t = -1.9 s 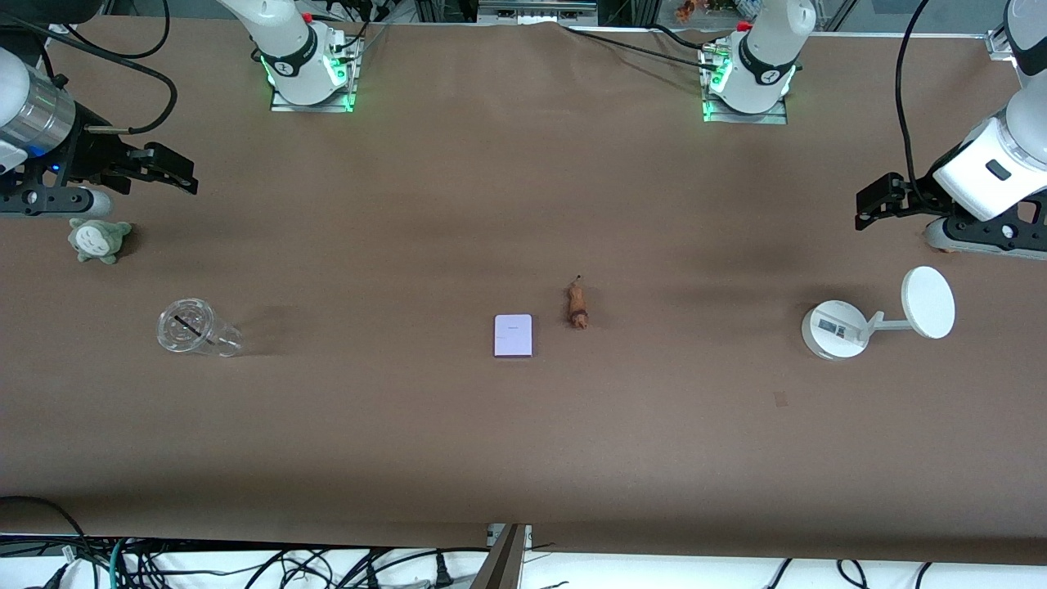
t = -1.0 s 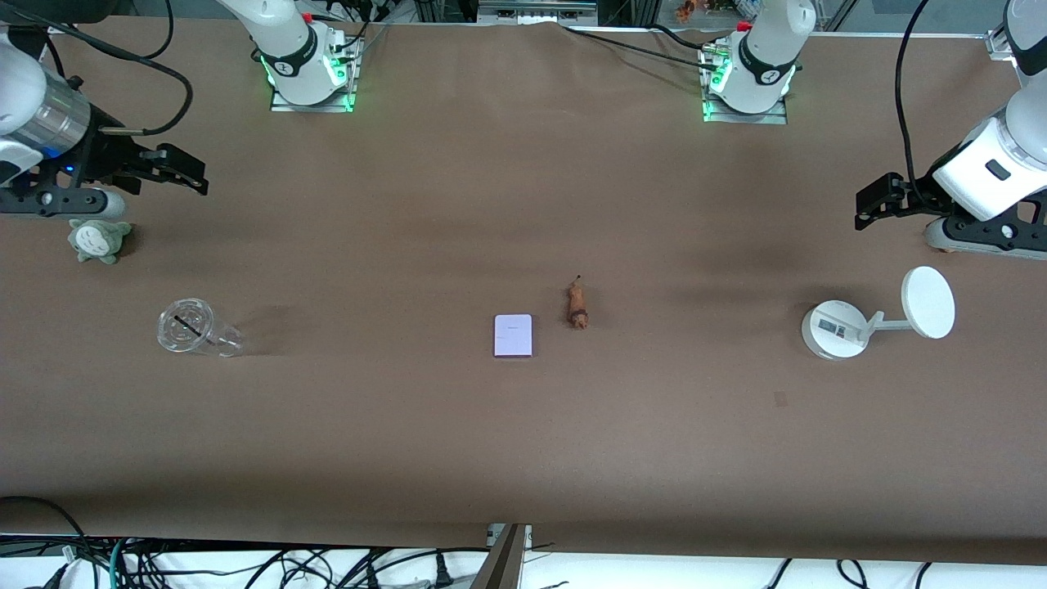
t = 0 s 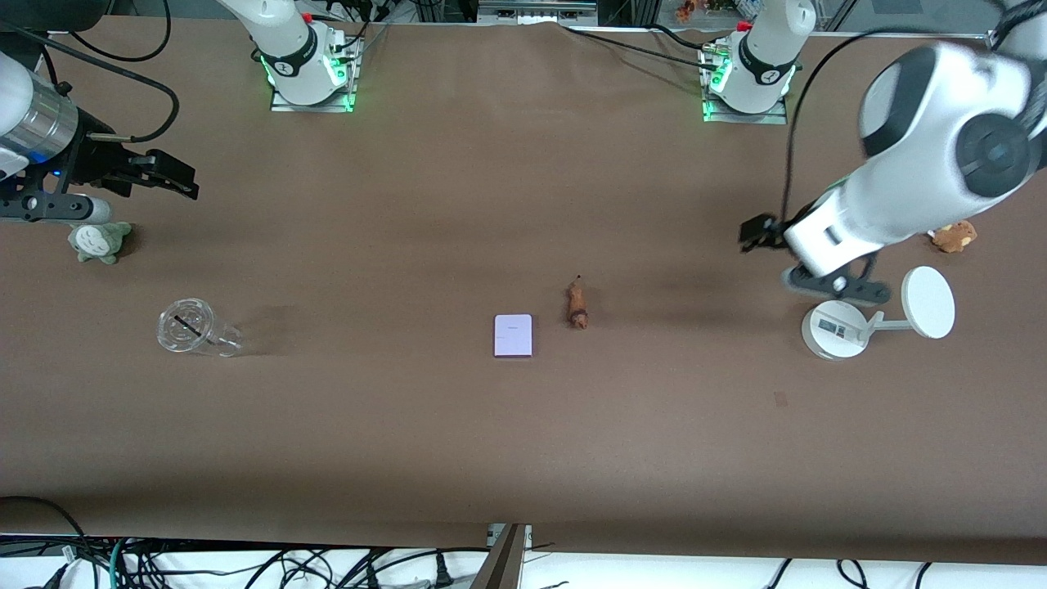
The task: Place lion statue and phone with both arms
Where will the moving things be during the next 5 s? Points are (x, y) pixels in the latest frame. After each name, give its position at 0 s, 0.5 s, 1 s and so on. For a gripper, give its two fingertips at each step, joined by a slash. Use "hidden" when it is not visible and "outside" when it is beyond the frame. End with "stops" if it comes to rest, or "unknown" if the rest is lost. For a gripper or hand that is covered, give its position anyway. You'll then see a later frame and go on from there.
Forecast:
brown lion statue: (578, 304) (578, 304) hidden hidden hidden hidden hidden hidden hidden hidden (741, 339)
robot's left gripper: (748, 245)/(803, 256) (641, 303)/(690, 304) (563, 302)/(607, 303) (561, 309)/(595, 311) (580, 313)/(596, 314) (695, 314)/(714, 315) (783, 327)/(802, 329) (760, 334)/(778, 335) (753, 335)/(790, 338) (769, 334)/(818, 339) (782, 338)/(834, 343)
robot's right gripper: (133, 191)/(194, 194) (133, 197)/(195, 200) (139, 199)/(202, 201) (140, 199)/(202, 201) (141, 199)/(203, 201) (143, 200)/(205, 202) (199, 222)/(260, 221) (315, 269)/(371, 272) (412, 302)/(462, 306) (457, 322)/(502, 328) (481, 333)/(523, 339)

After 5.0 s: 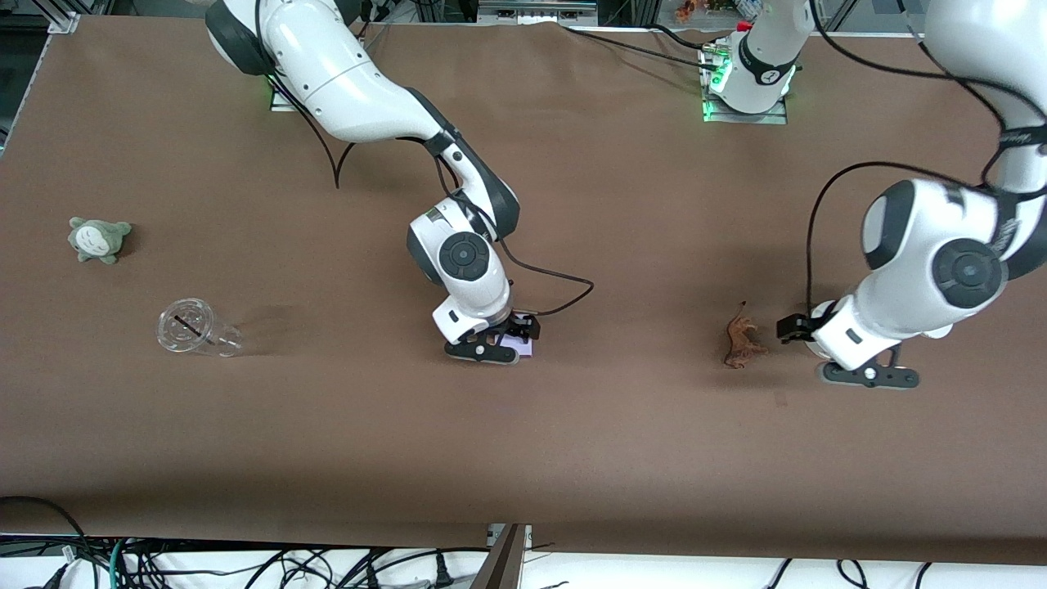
lavender folded phone: (514, 335) (514, 335) (512, 337) (510, 337) (510, 337) (510, 337) (510, 337) (510, 337) (459, 346) (390, 355) (332, 356)
robot's left gripper: (787, 337)/(840, 341) (834, 304)/(899, 308) (850, 267)/(919, 268) (856, 250)/(923, 249) stops
robot's right gripper: (482, 334)/(524, 339) (490, 339)/(532, 341) (492, 346)/(527, 343) (482, 352)/(499, 351) (469, 358)/(493, 358) (493, 340)/(537, 337) (487, 343)/(529, 341) (490, 348)/(527, 345) (446, 362)/(484, 358) (366, 367)/(408, 363) (310, 365)/(350, 362)

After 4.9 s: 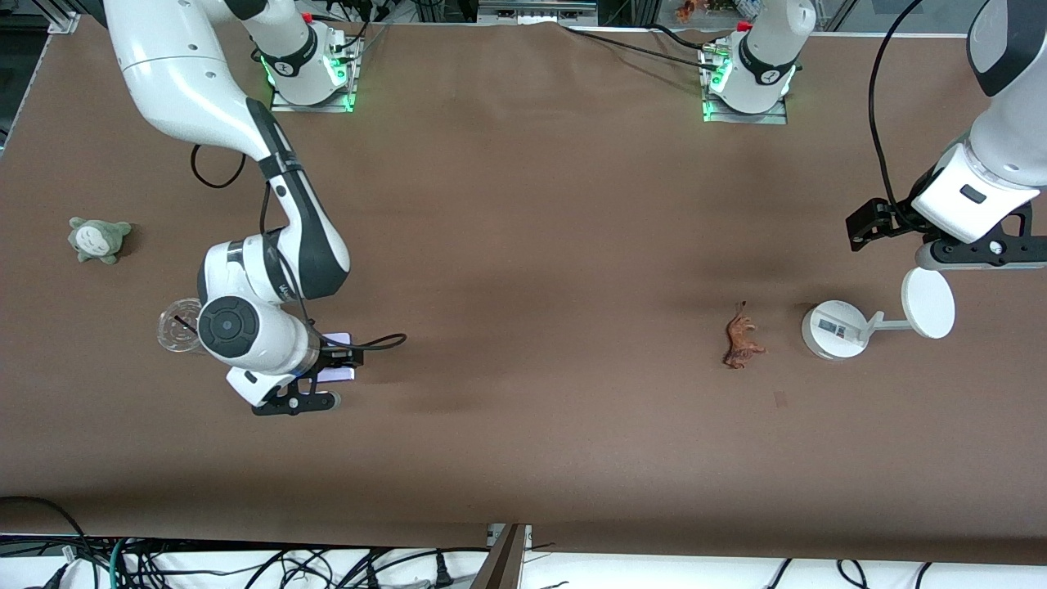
lavender folded phone: (334, 357) (324, 356) (314, 354) (302, 354) stops
robot's right gripper: (311, 366)/(352, 363) (308, 363)/(346, 362) (293, 362)/(330, 360) (281, 361)/(318, 358) (271, 362)/(312, 358) (247, 349)/(294, 344) (193, 279)/(248, 275) (135, 196)/(198, 197) (137, 188)/(197, 192) (132, 187)/(193, 191) (123, 180)/(184, 185)

